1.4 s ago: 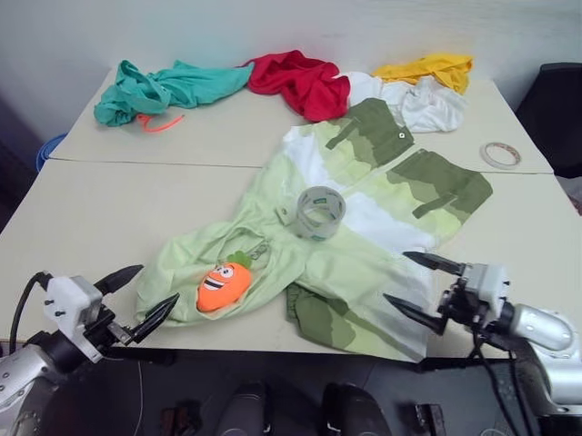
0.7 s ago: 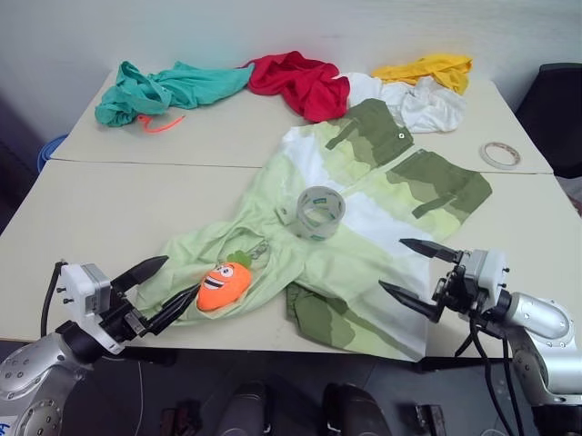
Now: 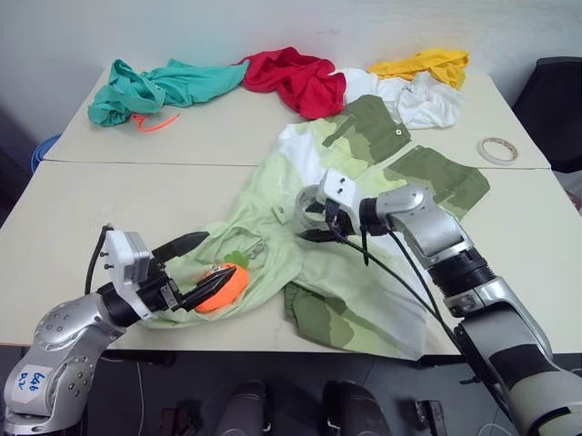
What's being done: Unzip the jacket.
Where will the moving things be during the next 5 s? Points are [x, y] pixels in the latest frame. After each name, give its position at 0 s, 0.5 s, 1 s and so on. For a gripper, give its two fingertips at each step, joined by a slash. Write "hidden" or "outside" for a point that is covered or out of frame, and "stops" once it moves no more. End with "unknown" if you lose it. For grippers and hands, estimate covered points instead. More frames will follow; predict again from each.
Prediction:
clear packing tape roll: [317, 212] [398, 220] [480, 228] [510, 225] [522, 226] [519, 224] [521, 225] [517, 224] [507, 224] [506, 223] [515, 226]
orange plush carrot zipper charm: [223, 284] [221, 285] [218, 286] [220, 285] [226, 281] [283, 254] [257, 251] [232, 271] [232, 276] [229, 275] [222, 275]
left gripper: [209, 233]/[236, 267] [200, 230]/[225, 264] [191, 227]/[214, 262] [187, 239]/[208, 270] [217, 265]/[232, 288] [277, 243]/[287, 257] [250, 239]/[262, 255] [208, 225]/[220, 266] [256, 265]/[259, 309] [259, 283]/[261, 300] [254, 286]/[256, 297]
right gripper: [305, 209]/[296, 235] [389, 211]/[374, 233] [474, 213]/[452, 231] [468, 200]/[447, 233] [377, 214]/[371, 264] [383, 214]/[371, 255] [419, 209]/[398, 240] [446, 197]/[434, 205] [444, 185]/[439, 188] [451, 183]/[447, 188] [458, 193]/[454, 197]

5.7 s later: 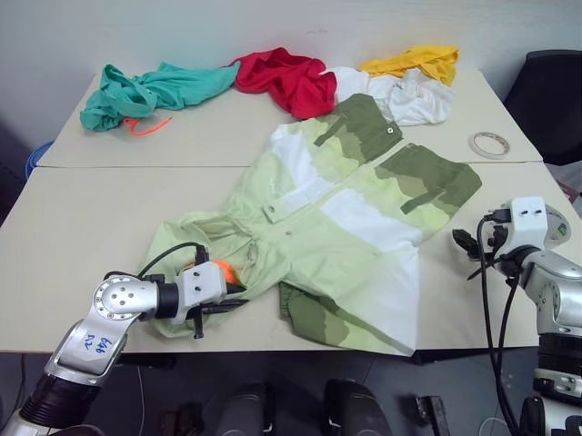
green and white hooded jacket: [318, 236] [314, 236] [313, 236] [316, 232] [312, 247] [306, 252] [310, 255] [310, 256] [310, 255] [316, 254] [321, 255]
clear packing tape roll: [540, 229] [548, 221] [547, 221] [549, 224] [547, 225] [546, 226] [549, 229] [553, 230] [550, 227] stops
orange plush carrot zipper charm: [211, 275] [208, 275] [206, 275] [173, 249] [156, 243] [147, 237] [149, 239] [152, 233] [172, 222] [236, 222] [288, 249]
left gripper: [246, 289]/[249, 301] [244, 287]/[247, 298] [241, 286]/[246, 297] [206, 256]/[211, 268] [189, 255]/[195, 267] [177, 247]/[185, 265] [166, 244]/[177, 282] [155, 213]/[169, 249] [170, 208]/[181, 228] [233, 206]/[240, 229] [286, 227]/[292, 261]
right gripper: [456, 230]/[452, 233] [457, 203]/[453, 207] [437, 194]/[434, 200] [454, 226]/[449, 231] [451, 302]/[447, 309] [440, 310]/[439, 326] [411, 285]/[416, 337] [371, 242]/[376, 292] [365, 235]/[365, 282] [367, 223]/[363, 268] [356, 216]/[347, 256]

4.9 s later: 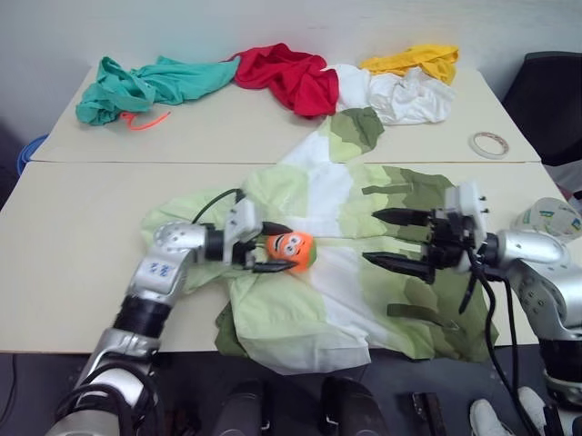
green and white hooded jacket: [321, 255] [321, 255] [320, 255] [321, 255] [324, 255] [331, 258] [323, 255] [320, 254] [318, 254] [308, 259] [304, 256]
clear packing tape roll: [547, 224] [547, 224] [545, 224] [546, 224] [549, 227] [549, 226] [544, 221] [541, 219] [538, 218] [520, 216] [523, 215]
orange plush carrot zipper charm: [291, 252] [279, 240] [267, 231] [264, 228] [352, 222] [380, 206] [323, 198] [306, 194] [311, 193] [331, 196] [276, 195]
left gripper: [293, 231]/[298, 263] [266, 217]/[275, 254] [244, 205]/[256, 245] [243, 220]/[252, 257] [245, 231]/[258, 264] [230, 243]/[246, 274] [212, 226]/[219, 265] [235, 209]/[243, 249] [259, 219]/[268, 252] [246, 226]/[259, 255] [219, 215]/[229, 249]
right gripper: [371, 214]/[362, 255] [316, 219]/[307, 257] [285, 221]/[278, 253] [268, 220]/[259, 236] [356, 217]/[348, 226] [385, 203]/[376, 211] [328, 195]/[320, 203] [311, 191]/[303, 199] [316, 190]/[307, 197] [337, 192]/[328, 200] [284, 192]/[274, 199]

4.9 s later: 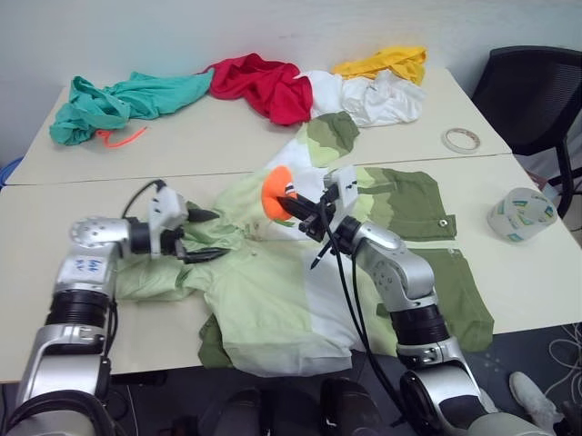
orange plush carrot zipper charm: [279, 194] [258, 199] [263, 190] [276, 191] [305, 193] [282, 191] [247, 196] [239, 217] [261, 198] [298, 191] [374, 182]
left gripper: [220, 215]/[231, 250] [210, 210]/[216, 241] [237, 223]/[241, 245] [234, 224]/[242, 243] [228, 225]/[236, 242] [219, 230]/[230, 250] [206, 215]/[212, 235] [228, 227]/[231, 246] [229, 231]/[234, 249] [226, 233]/[232, 249] [224, 236]/[230, 252]
right gripper: [286, 192]/[276, 198] [265, 195]/[256, 203] [270, 188]/[261, 195] [283, 189]/[274, 195] [311, 191]/[301, 197] [288, 188]/[279, 195] [253, 195]/[244, 201] [246, 214]/[237, 221] [267, 196]/[258, 202] [303, 188]/[294, 194] [381, 179]/[371, 185]

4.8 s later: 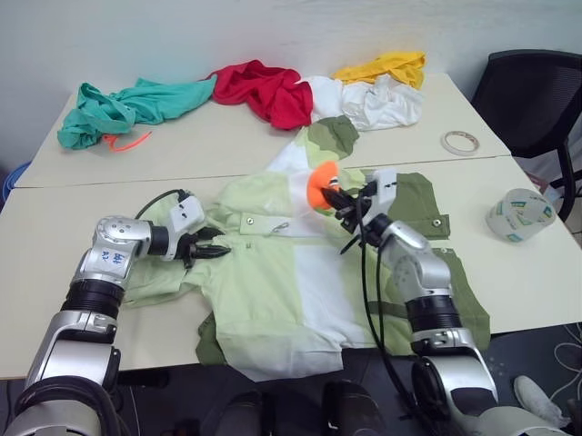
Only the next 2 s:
orange plush carrot zipper charm: [324, 186] [450, 176] [557, 167] [521, 186] [448, 213]
left gripper: [226, 233]/[232, 250] [220, 239]/[228, 255] [216, 244]/[225, 260] [201, 238]/[213, 264] [171, 247]/[185, 286]
right gripper: [330, 183]/[320, 189] [457, 172]/[447, 179] [564, 163]/[554, 172] [564, 162]/[541, 182] [533, 151]/[501, 197]

